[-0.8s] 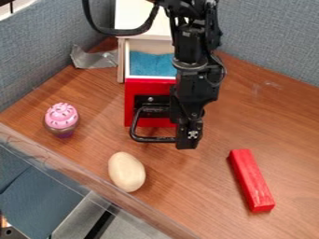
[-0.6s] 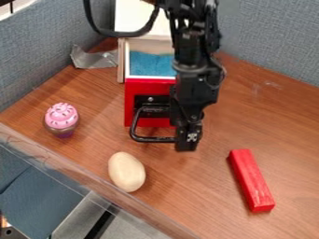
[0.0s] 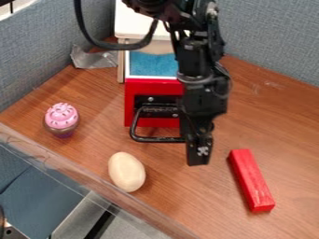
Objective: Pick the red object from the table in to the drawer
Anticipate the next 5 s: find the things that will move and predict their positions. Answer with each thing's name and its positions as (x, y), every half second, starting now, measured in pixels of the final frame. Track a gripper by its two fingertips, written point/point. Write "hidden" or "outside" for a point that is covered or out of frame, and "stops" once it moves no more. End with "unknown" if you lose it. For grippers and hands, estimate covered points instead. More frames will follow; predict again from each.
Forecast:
red rectangular block: (252, 180) (252, 180) (252, 180) (252, 180) (252, 180) (252, 180) (248, 178) (244, 175) (243, 166) (254, 143) (264, 112)
black robot gripper: (198, 163)/(201, 134) (209, 189)/(223, 159) (221, 199)/(243, 171) (231, 189)/(255, 167) (239, 192)/(265, 172) (241, 196)/(269, 177) (244, 195)/(266, 178) (248, 193)/(264, 178) (249, 183)/(263, 168) (262, 158)/(275, 143) (273, 124)/(286, 108)

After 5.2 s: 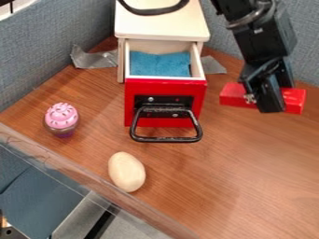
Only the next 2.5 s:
red rectangular block: (263, 98) (244, 75) (218, 61) (202, 52) (187, 51) (175, 50)
black robot gripper: (272, 110)/(285, 94) (256, 86)/(266, 71) (230, 71)/(238, 57) (216, 61)/(219, 47) (202, 56)/(200, 43) (192, 53)/(184, 40)

